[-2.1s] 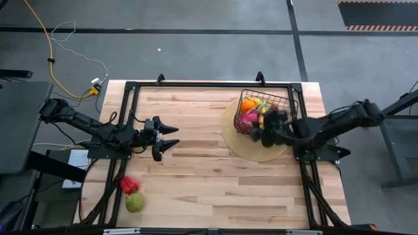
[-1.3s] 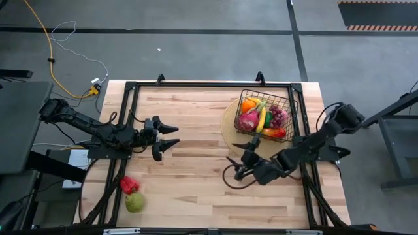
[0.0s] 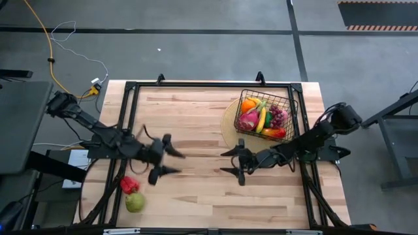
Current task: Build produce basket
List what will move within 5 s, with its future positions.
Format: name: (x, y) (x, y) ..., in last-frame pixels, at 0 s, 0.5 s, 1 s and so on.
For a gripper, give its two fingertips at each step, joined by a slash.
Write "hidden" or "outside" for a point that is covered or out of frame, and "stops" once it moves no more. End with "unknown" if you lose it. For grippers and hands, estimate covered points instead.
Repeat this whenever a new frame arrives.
green pear: (135, 202) (135, 202) (135, 202) (135, 202) (134, 202) (134, 203) (133, 205) (140, 199) (175, 168) (197, 160) (200, 158)
robot's left gripper: (185, 157)/(182, 170) (155, 198)/(153, 211) (139, 191)/(140, 204) (130, 198)/(131, 210) (128, 194)/(130, 206) (128, 196)/(130, 208) (131, 197)/(132, 204) (133, 201)/(133, 207) (167, 162)/(168, 168) (193, 157)/(193, 163) (190, 155)/(190, 161)

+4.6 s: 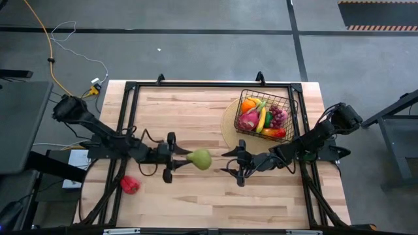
robot's right gripper: (220, 169)/(221, 157) (220, 167)/(221, 154) (220, 167)/(221, 154) (219, 164)/(221, 152) (219, 163)/(221, 151) (220, 161)/(225, 143) (219, 161)/(224, 144) (213, 167)/(214, 150) (206, 167)/(206, 151) (205, 171)/(205, 154) (207, 176)/(205, 158)

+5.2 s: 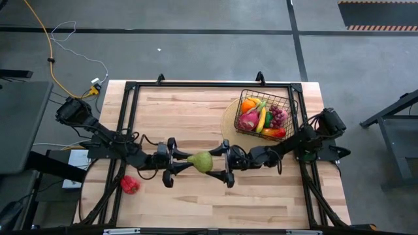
green pear: (202, 162) (202, 163) (202, 163) (205, 160) (229, 146) (257, 110) (270, 117) (269, 121) stops
robot's left gripper: (196, 151)/(197, 156) (197, 153)/(197, 159) (197, 153)/(197, 161) (189, 150)/(189, 164) (173, 143)/(175, 157) (178, 145)/(177, 158) stops
robot's right gripper: (207, 176)/(205, 158) (206, 175)/(205, 157) (206, 174)/(205, 157) (208, 170)/(209, 154) (227, 156)/(235, 141) (251, 118)/(262, 111) (266, 121)/(278, 117) (265, 130)/(275, 123) (265, 129)/(276, 122) (264, 122)/(278, 114) (242, 146)/(247, 129)

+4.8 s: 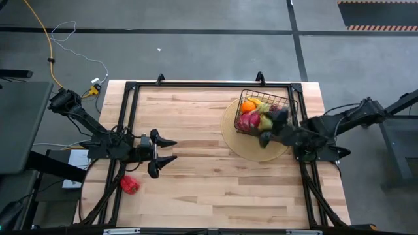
red bell pepper: (130, 185) (130, 185) (130, 185) (130, 185) (130, 185) (130, 185) (130, 184) (131, 180) (131, 180) (159, 175) (197, 176)
robot's left gripper: (177, 143)/(178, 157) (178, 149)/(177, 163) (178, 151)/(176, 165) (178, 178)/(175, 192) (144, 184)/(142, 198) (132, 181)/(130, 195) (134, 176)/(133, 190) (132, 174)/(132, 187) (131, 175)/(131, 184) (152, 174)/(152, 181) (196, 176)/(194, 184)
robot's right gripper: (251, 125)/(262, 113) (247, 163)/(244, 145) (245, 164)/(242, 146) stops

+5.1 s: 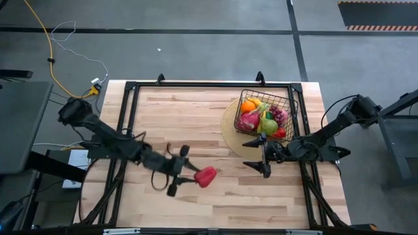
red bell pepper: (205, 176) (201, 170) (200, 167) (202, 171) (204, 174) (206, 174) (207, 174) (212, 166) (218, 160) (232, 136) (249, 113)
robot's left gripper: (201, 175)/(199, 182) (194, 166)/(191, 173) (196, 161)/(194, 168) (196, 165)/(193, 172) (203, 173)/(200, 179) (205, 169)/(202, 176) (205, 168)/(202, 176) (201, 162)/(199, 171) (188, 145)/(190, 155) (183, 147)/(185, 157) (184, 146)/(186, 155)
robot's right gripper: (243, 163)/(242, 146) (236, 166)/(234, 149) (215, 171)/(215, 153) (212, 174)/(211, 155) (211, 180)/(208, 160) (211, 179)/(209, 160) (211, 175)/(209, 164) (215, 171)/(215, 161) (223, 164)/(224, 154) (227, 147)/(231, 139) (255, 114)/(262, 110)

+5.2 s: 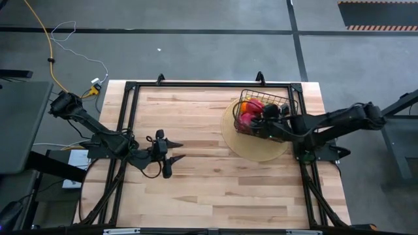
red bell pepper: (255, 107) (257, 100) (258, 100) (263, 99) stops
robot's left gripper: (184, 146)/(186, 155) (184, 146)/(186, 155) (184, 146)/(186, 155) (185, 149)/(187, 158) (190, 124)/(191, 129) (174, 130)/(174, 130) (164, 136)/(164, 136) (163, 141)/(163, 141) stops
robot's right gripper: (255, 111)/(262, 107) (256, 104)/(264, 101) (254, 104)/(266, 100) (254, 124)/(263, 114) (256, 134)/(263, 123) (256, 136)/(262, 125) (256, 141)/(261, 129) (256, 140)/(262, 129) (265, 132)/(266, 129) (266, 130)/(266, 130) (265, 137)/(265, 137)

